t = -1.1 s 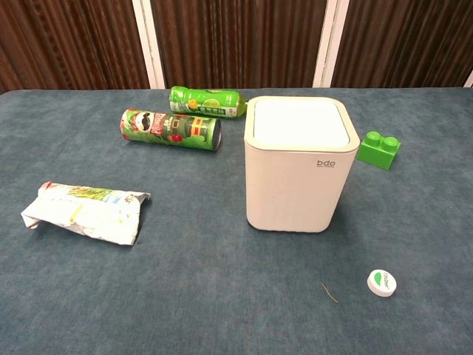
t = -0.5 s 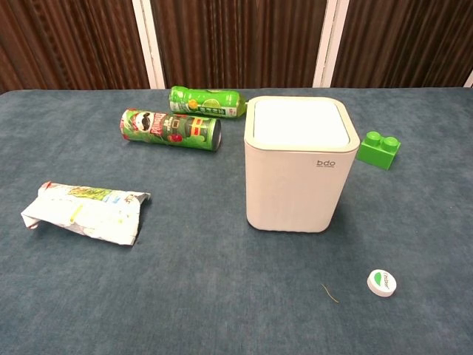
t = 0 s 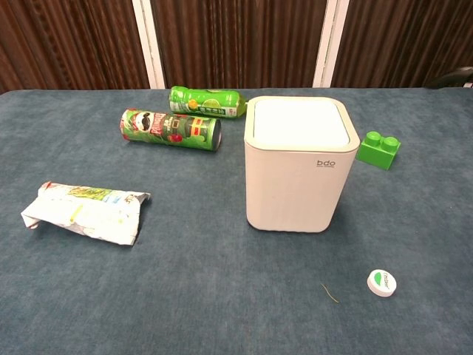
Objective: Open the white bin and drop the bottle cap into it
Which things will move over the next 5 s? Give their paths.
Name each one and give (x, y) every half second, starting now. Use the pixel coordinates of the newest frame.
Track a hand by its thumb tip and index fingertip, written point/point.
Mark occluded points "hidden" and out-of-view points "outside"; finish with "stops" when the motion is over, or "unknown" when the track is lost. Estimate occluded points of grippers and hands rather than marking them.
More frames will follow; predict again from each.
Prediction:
white bin lid: (300, 122) (300, 122) (300, 122) (301, 122) (303, 107) (299, 82) stops
white and green bottle cap: (381, 283) (381, 283) (381, 283) (381, 283) (381, 283) (381, 283) (381, 283) (381, 283) (381, 283) (382, 282) (390, 268)
right robot hand: (472, 135)/(426, 86) (428, 157)/(365, 111) (384, 165)/(328, 126) (383, 166)/(327, 126) (416, 141)/(363, 99) (472, 138)/(423, 94) (470, 245)/(418, 203) (434, 291)/(384, 254) (405, 295)/(360, 262) (391, 297)/(355, 269) (397, 283)/(377, 261)

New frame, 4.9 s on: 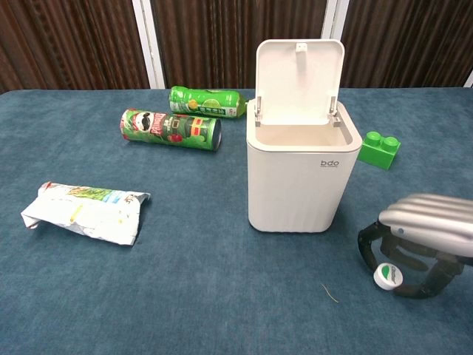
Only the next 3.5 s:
white and green bottle cap: (388, 277) (402, 200) (368, 136) (299, 117) hidden hidden hidden hidden
right robot hand: (395, 291)/(375, 270) (409, 217)/(388, 191) (373, 152)/(354, 127) (305, 131)/(285, 97) (317, 136)/(271, 51) outside outside outside

